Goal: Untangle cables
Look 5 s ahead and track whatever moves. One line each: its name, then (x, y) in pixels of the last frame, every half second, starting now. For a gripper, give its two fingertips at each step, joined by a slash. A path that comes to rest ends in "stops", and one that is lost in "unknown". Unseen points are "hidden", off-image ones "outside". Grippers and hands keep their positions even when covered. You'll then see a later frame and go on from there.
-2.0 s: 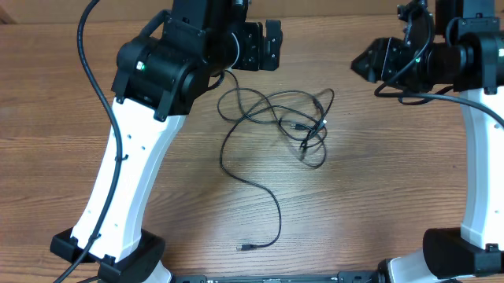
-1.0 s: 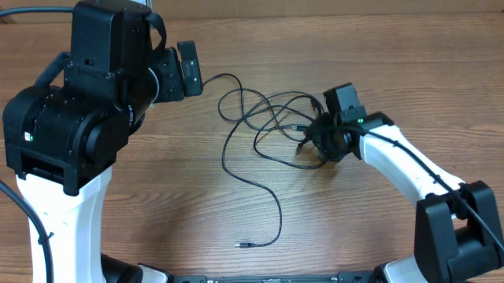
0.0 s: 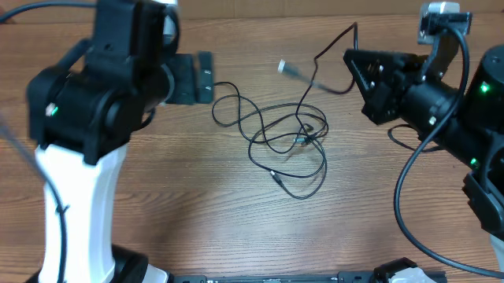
black cable A (medium length): (313, 110) (364, 118) (430, 126) (469, 106) hidden (478, 111) (472, 113) (471, 113) (474, 102) (478, 82) (481, 70)
black cable B (long, silver plugs): (264, 126) (264, 131) (264, 137) stops
robot's left gripper: (158, 69)/(213, 72) (206, 80)/(250, 92) (204, 79)/(248, 92) (194, 82)/(235, 95) (181, 81)/(228, 92) (173, 78)/(222, 90) (158, 74)/(208, 86) (164, 76)/(213, 87) (165, 71)/(214, 83) (165, 74)/(213, 86) (164, 70)/(213, 82)
robot's right gripper: (348, 56)/(348, 56) outside outside outside outside outside outside (450, 120)/(457, 135) (439, 138)/(444, 144) (464, 116)/(464, 116) outside

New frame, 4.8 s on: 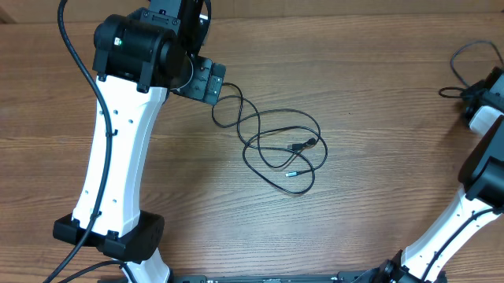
robot's left gripper: (163, 75)/(212, 87) (163, 73)/(212, 86) (166, 74)/(214, 87) (171, 73)/(218, 88) (172, 76)/(219, 91) (173, 77)/(220, 90) (176, 78)/(223, 91) (176, 78)/(223, 91) (179, 63)/(227, 74) (181, 49)/(230, 58) (180, 52)/(228, 62)
robot's right gripper: (492, 94)/(492, 94) outside outside outside outside outside outside (489, 74)/(489, 74) (436, 40)/(447, 53) (285, 100)/(317, 103) (245, 119)/(270, 133)

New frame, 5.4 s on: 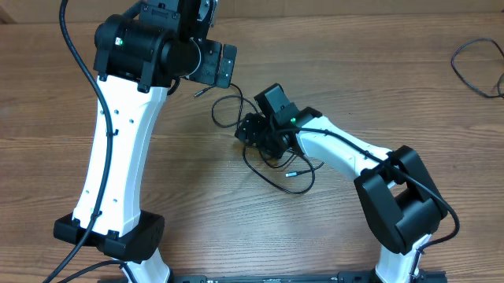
black cable B (long, silver plugs): (264, 137) (262, 127) (261, 117) (260, 107) stops
black cable C (short USB): (283, 138) (286, 126) (288, 113) (291, 101) stops
robot's left gripper: (179, 58)/(227, 67) (175, 57)/(223, 66) (117, 40)/(165, 26) (135, 41)/(182, 30) (136, 45)/(183, 36) (136, 50)/(184, 41) (136, 51)/(184, 42) (136, 51)/(184, 42) (137, 55)/(184, 47) stops
robot's right gripper: (241, 135)/(260, 145) (246, 133)/(246, 133) (330, 8)/(330, 8) outside (268, 108)/(288, 104) (256, 117)/(276, 107) (252, 116)/(273, 110) (246, 118)/(266, 113) (245, 116)/(265, 111) (235, 121)/(254, 115) (240, 120)/(259, 113)

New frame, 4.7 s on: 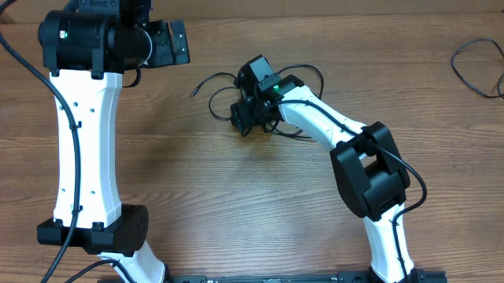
black cable B (long, silver plugs): (260, 107) (260, 107) (260, 107) (260, 107) (262, 106) (264, 105) (264, 105) (264, 103) (340, 75) (417, 88) (494, 164)
black cable C (short USB): (291, 101) (291, 101) (291, 101) (291, 100) (292, 97) (294, 96) (293, 95) (291, 94) (285, 89) stops
robot's right gripper: (236, 120)/(256, 114) (241, 119)/(261, 112) (243, 117)/(263, 111) (243, 120)/(263, 114) (261, 107)/(281, 104) (258, 109)/(277, 105) (258, 112)/(258, 112) (266, 102)/(266, 102) outside outside outside

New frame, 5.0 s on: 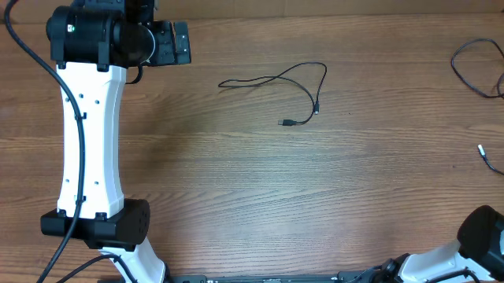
black cable B (long, silver plugs): (494, 164) (489, 138) (487, 155) (477, 156) (480, 163) (494, 170) hidden hidden (499, 171) stops
robot's right gripper: outside outside outside outside outside outside outside (493, 57)/outside (300, 54)/(326, 65) (289, 63)/(292, 94) (285, 58)/(282, 88)

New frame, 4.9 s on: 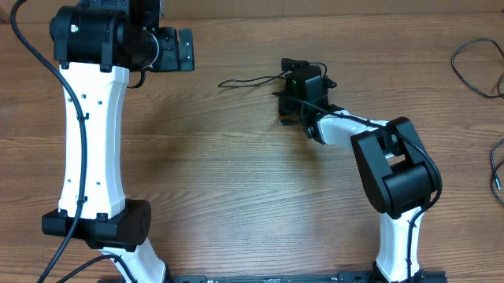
black cable C (short USB): (282, 88) (282, 86) (302, 51) hidden hidden hidden (482, 96) (468, 108) (469, 126) (475, 123) (469, 109)
robot's left gripper: (144, 60)/(191, 56) (145, 59)/(192, 58) (145, 59)/(192, 57) (147, 59)/(194, 57) (147, 55)/(194, 53) (147, 54)/(194, 53) (149, 51)/(196, 49) (154, 54)/(200, 52) stops
robot's right gripper: (286, 61)/(284, 92) (271, 68)/(271, 69) (308, 25)/(309, 25) outside outside (496, 37)/(496, 37) outside (487, 98)/(487, 98) (493, 114)/(493, 114) outside (488, 86)/(488, 86)

